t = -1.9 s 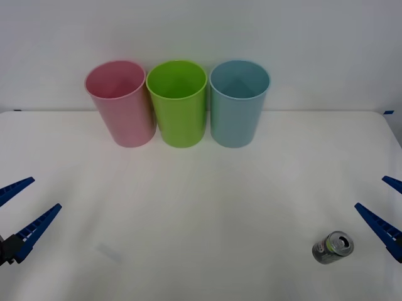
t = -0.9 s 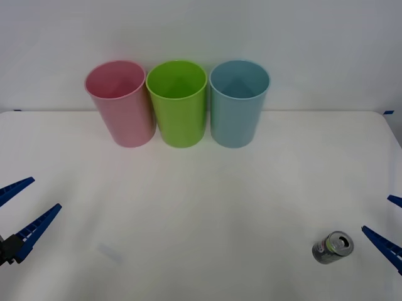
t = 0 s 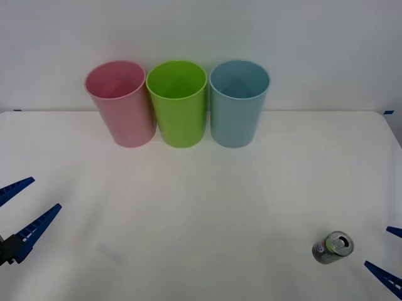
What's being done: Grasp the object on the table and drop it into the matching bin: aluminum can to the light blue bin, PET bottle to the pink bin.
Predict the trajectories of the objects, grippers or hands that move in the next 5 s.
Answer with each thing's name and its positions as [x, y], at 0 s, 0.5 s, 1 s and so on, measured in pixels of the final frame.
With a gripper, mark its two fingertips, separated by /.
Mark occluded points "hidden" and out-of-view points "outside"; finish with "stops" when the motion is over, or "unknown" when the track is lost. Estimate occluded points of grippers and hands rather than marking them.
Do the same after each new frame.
aluminum soda can: [333, 248] [333, 248] [333, 248] [333, 248] [333, 248] [333, 248] [333, 248] [332, 247] [326, 240] [319, 214] [310, 181]
robot's right gripper: [368, 264]/[388, 232] [359, 282]/[376, 251] [350, 286]/[366, 255] [332, 274]/[352, 248] [317, 264]/[339, 240] [306, 257]/[330, 235] [301, 253]/[325, 232] [308, 246]/[319, 236] [312, 236]/[313, 235] [306, 211]/[307, 210] [295, 178]/[297, 176]

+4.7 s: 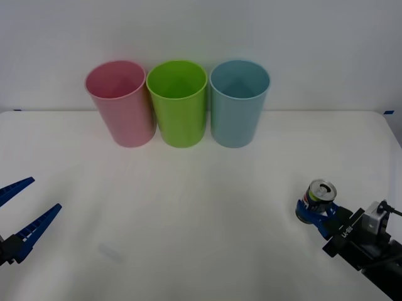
aluminum soda can: [316, 201] [304, 163] [292, 124] [281, 89] [269, 65] [254, 49] [248, 46] [241, 80] hidden hidden hidden
robot's right gripper: [301, 196]/[303, 195] [289, 158]/[291, 157] [275, 119]/[277, 118] [269, 82]/[271, 81] [257, 59]/[259, 58] [242, 46]/[244, 45] [238, 43]/[240, 43] [229, 46]/[249, 42] [227, 53]/[260, 45] [240, 71]/[272, 59] [258, 110]/[290, 93]

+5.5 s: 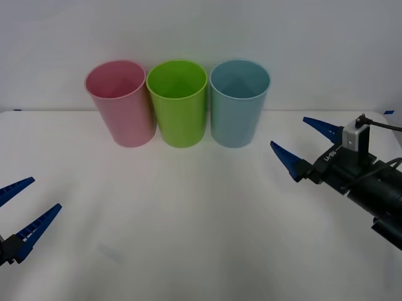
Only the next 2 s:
robot's right gripper: [274, 142]/[304, 121] [297, 166]/[327, 140] [318, 197]/[344, 169] [337, 223]/[363, 194] [349, 242]/[372, 212]

